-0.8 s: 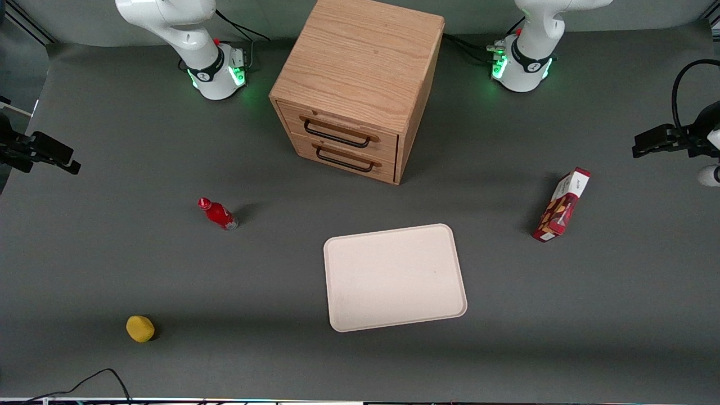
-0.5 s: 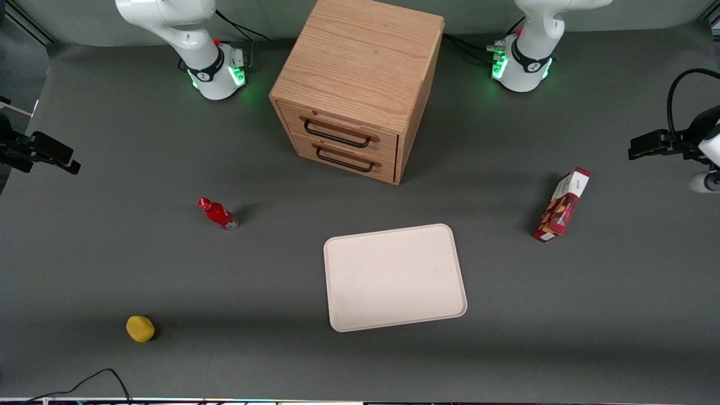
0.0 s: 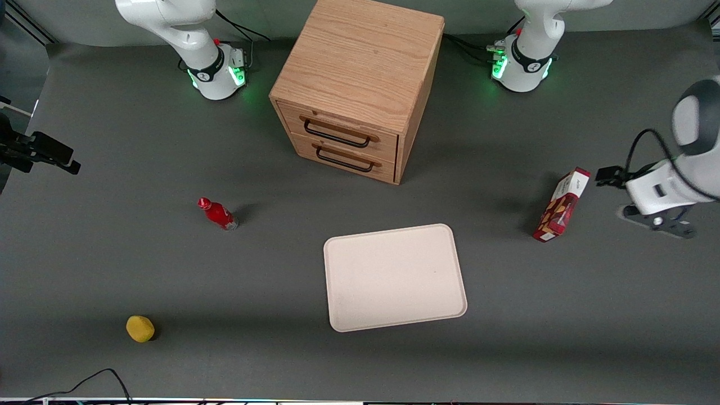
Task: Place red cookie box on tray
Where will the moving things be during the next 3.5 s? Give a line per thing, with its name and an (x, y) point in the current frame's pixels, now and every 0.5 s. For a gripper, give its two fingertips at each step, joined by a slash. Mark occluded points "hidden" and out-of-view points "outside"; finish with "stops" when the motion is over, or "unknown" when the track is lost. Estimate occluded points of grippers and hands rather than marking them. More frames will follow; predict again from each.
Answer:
red cookie box: (561, 205) (569, 204) (577, 204) (585, 204) (533, 201) (452, 253) stops
right gripper: (596, 183)/(600, 171) (593, 190)/(596, 178) (589, 197)/(592, 185) (585, 204)/(588, 192) (529, 199)/(531, 187) (439, 251)/(443, 240) (447, 251)/(451, 240) (519, 215)/(521, 205)

